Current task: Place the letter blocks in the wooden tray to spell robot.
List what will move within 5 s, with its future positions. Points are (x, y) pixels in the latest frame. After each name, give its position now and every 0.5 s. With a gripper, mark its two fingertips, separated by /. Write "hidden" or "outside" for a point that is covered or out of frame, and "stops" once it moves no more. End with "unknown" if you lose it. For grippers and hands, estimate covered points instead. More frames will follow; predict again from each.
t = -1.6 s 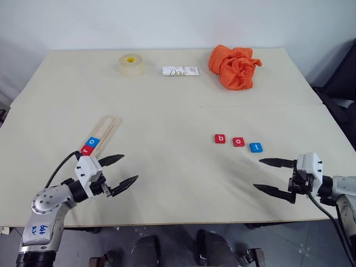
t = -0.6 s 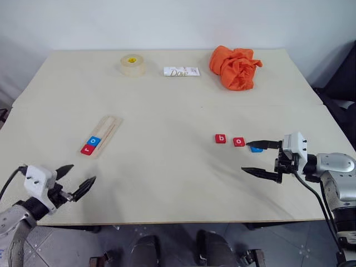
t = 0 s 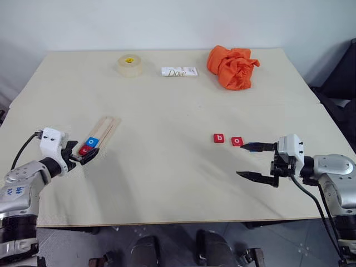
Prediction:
wooden tray: (99, 137) (99, 137) (108, 139) (152, 147) (193, 162) (197, 166) (202, 170) (203, 170) (202, 169) stops
red letter r block: (86, 150) (86, 150) (93, 150) (132, 152) (170, 160) (175, 163) (180, 166) (181, 166) (180, 166) stops
blue letter o block: (92, 142) (92, 142) (101, 143) (143, 148) (182, 159) (187, 163) (191, 166) (192, 167) (191, 166) stops
left gripper: (78, 142)/(100, 148) (82, 142)/(101, 148) (93, 141)/(110, 150) (138, 142)/(147, 160) (178, 148)/(179, 170) (175, 141)/(177, 165) (172, 133)/(175, 160) (154, 154)/(154, 180) (152, 156)/(152, 181) (156, 156)/(155, 182) (159, 156)/(158, 183)
right gripper: (240, 147)/(236, 172) (241, 144)/(235, 170) (241, 143)/(235, 168) (245, 146)/(240, 172) (256, 155)/(249, 180) (263, 150)/(251, 171) (270, 145)/(254, 162) (271, 147)/(253, 163) (270, 145)/(251, 162) (249, 136)/(229, 148) (230, 132)/(212, 139)

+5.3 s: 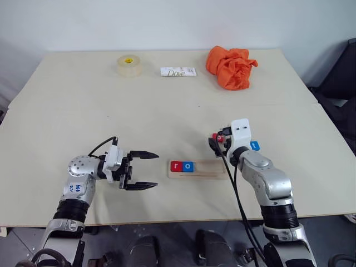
red letter b block: (217, 137) (214, 137) (211, 137) (222, 123) (248, 152) (244, 167) (241, 169) (240, 170) (241, 170) (235, 163) (214, 162)
left gripper: (160, 156)/(158, 184) (159, 158)/(158, 186) (158, 157)/(157, 185) (158, 157)/(158, 185) (159, 155)/(159, 182) (158, 156)/(158, 183) (158, 157)/(157, 184) (156, 160)/(155, 187) (154, 168)/(153, 198) (153, 168)/(152, 198) (152, 165)/(151, 195)
right gripper: (225, 132)/(209, 138) (219, 134)/(200, 140) (215, 135)/(203, 139) (226, 120)/(216, 123) (253, 148)/(241, 151) (250, 162)/(237, 164) (250, 152)/(233, 166) (245, 154)/(240, 178) (237, 160)/(239, 180) (231, 156)/(232, 169) (211, 157)/(210, 168)

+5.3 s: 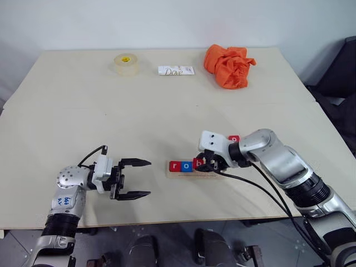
red letter o block: (234, 140) (234, 140) hidden hidden (238, 141) (236, 141) (235, 140) (233, 140) (232, 141) (236, 146) (248, 156)
blue letter t block: hidden hidden hidden hidden (254, 146) (253, 146) (252, 145) hidden hidden hidden (245, 146)
left gripper: (152, 164)/(151, 192) (151, 165)/(151, 194) (151, 163)/(151, 191) (151, 159)/(152, 187) (151, 155)/(152, 182) (153, 156)/(153, 183) (155, 160)/(155, 189) (155, 161)/(156, 191) (156, 161)/(157, 190) (157, 160)/(158, 189) (159, 157)/(158, 186)
right gripper: (196, 158)/(195, 169) (196, 157)/(194, 175) (210, 147)/(205, 169) (236, 147)/(226, 167) (265, 151)/(248, 166) (263, 141)/(244, 151) (244, 133)/(226, 140) (238, 134)/(220, 142) (235, 136)/(220, 141) (238, 141)/(224, 145) (251, 151)/(233, 155)

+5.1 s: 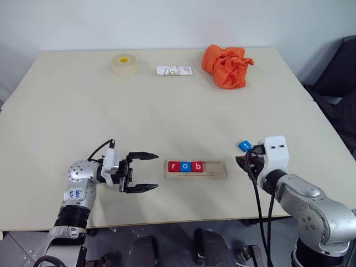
red letter o block: (250, 159) (243, 164) (241, 166) (242, 166) (241, 165) (226, 163) (213, 165) (208, 167) stops
left gripper: (159, 157)/(159, 185) (159, 158)/(159, 187) (159, 160)/(159, 188) (157, 166)/(159, 195) (155, 167)/(158, 197) (155, 163)/(158, 192) (156, 161)/(158, 190) (156, 163)/(159, 192) (156, 162)/(159, 191) (156, 159)/(160, 187) (157, 157)/(159, 186)
right gripper: (253, 153)/(235, 157) (251, 154)/(231, 159) (246, 154)/(233, 173) (239, 155)/(239, 179) (237, 158)/(240, 174) (223, 157)/(224, 169) (210, 159)/(209, 171) (206, 161)/(204, 172) (205, 156)/(204, 173) (215, 149)/(211, 171) (242, 146)/(231, 163)

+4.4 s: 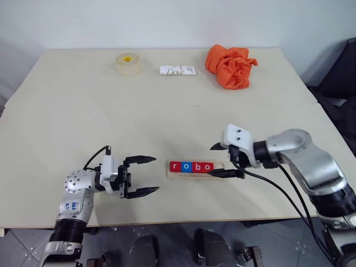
blue letter t block: hidden hidden (250, 147) (250, 147) (251, 149) (252, 158) (250, 165) (250, 165) (250, 162) (238, 161) (223, 167)
right gripper: (210, 149)/(207, 173) (237, 147)/(227, 165) (264, 144)/(247, 156) (259, 142)/(245, 150) (256, 147)/(246, 152) (259, 155)/(245, 160) (257, 160)/(243, 170) (254, 157)/(248, 178) (247, 152)/(246, 168) (235, 156)/(234, 167) (220, 161)/(219, 173)

